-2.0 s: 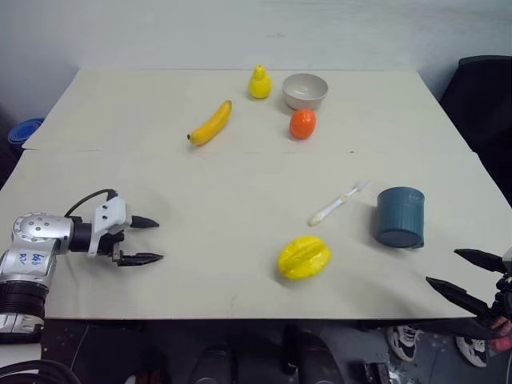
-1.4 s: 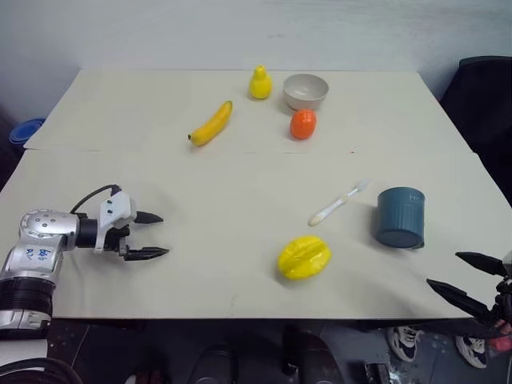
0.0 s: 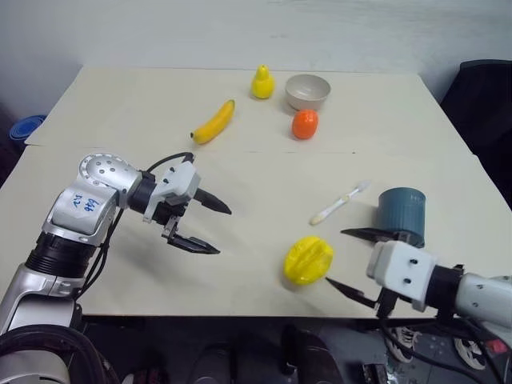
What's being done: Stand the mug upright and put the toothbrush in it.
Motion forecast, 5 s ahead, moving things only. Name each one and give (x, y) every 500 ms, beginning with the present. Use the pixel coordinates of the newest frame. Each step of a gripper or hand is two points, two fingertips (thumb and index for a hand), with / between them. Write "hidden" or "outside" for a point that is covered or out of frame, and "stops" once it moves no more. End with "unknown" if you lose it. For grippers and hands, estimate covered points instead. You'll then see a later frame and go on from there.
yellow starfruit: (308, 260) (333, 274) (345, 276) (356, 280) (358, 279) (411, 247) (504, 215) (499, 243) (496, 249) stops
left gripper: (232, 214)/(220, 252) (242, 199)/(230, 238) (241, 201)/(228, 239) (239, 201)/(226, 240) (241, 202)/(228, 240) (250, 199)/(237, 237) (266, 193)/(252, 231) (278, 188)/(263, 228) (276, 185)/(262, 226) (273, 183)/(260, 225) (275, 180)/(261, 223)
right gripper: (340, 231)/(325, 278) (345, 255)/(330, 300) (362, 260)/(342, 286) (365, 278)/(349, 285) (362, 289)/(348, 279) (418, 260)/(408, 251) (510, 233)/(506, 221) (500, 249)/(491, 239) (500, 216)/(468, 214) (461, 208)/(434, 207) (425, 225)/(418, 222)

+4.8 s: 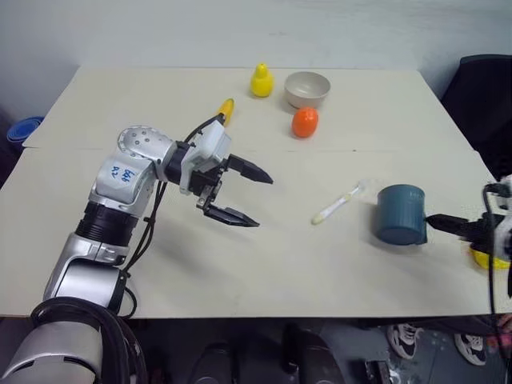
yellow starfruit: (496, 249) (496, 249) (499, 250) (498, 249) (492, 244) (485, 236) (480, 233) (478, 231) (478, 231) (475, 229) (470, 226)
blue mug: (401, 214) (393, 212) (390, 217) (360, 215) (319, 211) (258, 209) (248, 221) (247, 224) (244, 225) (241, 225) (237, 226)
white and yellow toothbrush: (340, 202) (340, 202) (341, 202) hidden (329, 198) (326, 196) (322, 195) (321, 195) (320, 196) (318, 194) (314, 191)
left gripper: (274, 182)/(260, 225) (277, 177)/(262, 220) (278, 174)/(265, 216) (270, 173)/(260, 212) (262, 170)/(254, 207) (208, 167)/(205, 203) (196, 175)/(194, 210) (199, 173)/(197, 208) (202, 167)/(200, 203) (201, 162)/(200, 199) (200, 160)/(198, 198)
right gripper: (434, 222)/(425, 218) (412, 230)/(408, 227) (413, 215)/(410, 212) (387, 206)/(384, 206) (351, 193)/(347, 195) (287, 187)/(283, 189) (280, 201)/(267, 215) (297, 195)/(284, 205) (315, 184)/(305, 184) (321, 181)/(311, 178) (315, 183)/(306, 186)
human hand: (503, 315)/(496, 325) (502, 314)/(495, 324) (504, 315)/(496, 325) outside (494, 303)/(487, 312) (492, 300)/(485, 309) (489, 297)/(483, 306) (489, 295)/(483, 305) (489, 294)/(484, 304) (486, 292)/(480, 301) (481, 288)/(475, 297)

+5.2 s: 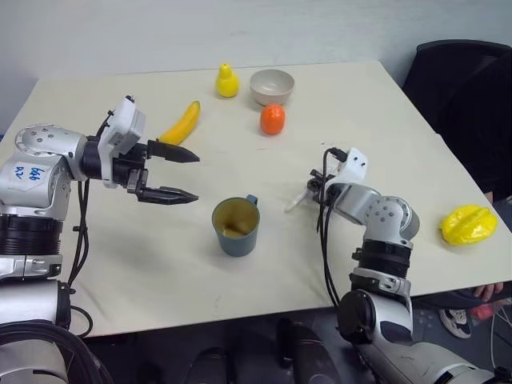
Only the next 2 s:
white and yellow toothbrush: (312, 190) (314, 181) (245, 128) (221, 172) (219, 200)
left gripper: (200, 160)/(198, 198) (200, 156)/(200, 193) (187, 165)/(187, 199) (177, 167)/(174, 204) (183, 166)/(180, 203)
right gripper: (314, 182)/(308, 186) (316, 177)/(310, 178) (248, 131)/(239, 134) (224, 175)/(215, 180) (229, 186)/(212, 203)

